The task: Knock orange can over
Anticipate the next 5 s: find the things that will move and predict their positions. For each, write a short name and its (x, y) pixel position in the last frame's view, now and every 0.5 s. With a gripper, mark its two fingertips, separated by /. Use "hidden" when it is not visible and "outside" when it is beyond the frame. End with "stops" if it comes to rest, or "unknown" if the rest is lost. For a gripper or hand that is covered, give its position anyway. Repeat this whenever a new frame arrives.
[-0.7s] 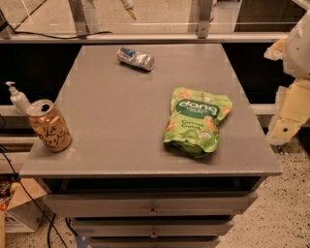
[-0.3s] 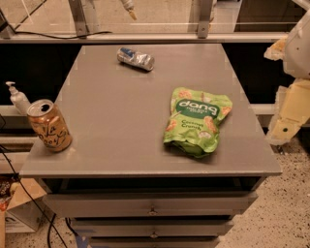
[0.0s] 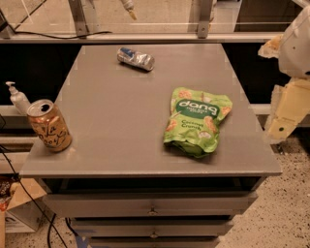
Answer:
orange soda can: (49, 126) (49, 126) (49, 126) (49, 126) (49, 126) (49, 126) (49, 126) (49, 126) (49, 126) (55, 122) (74, 109)
robot gripper: (270, 141)/(260, 52) (220, 140)/(215, 52) (186, 141)/(184, 54) (162, 142)/(163, 58) (140, 140)/(146, 65) (112, 143)/(119, 71) (83, 145)/(91, 77) (57, 145)/(68, 85) (39, 142)/(51, 97) (34, 136)/(46, 102) (55, 122)/(64, 93)

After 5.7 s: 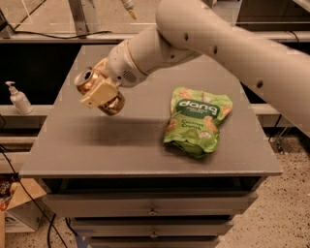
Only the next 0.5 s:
orange soda can: (100, 92) (114, 94)
robot gripper: (84, 103)/(89, 80) (101, 108)/(106, 88)

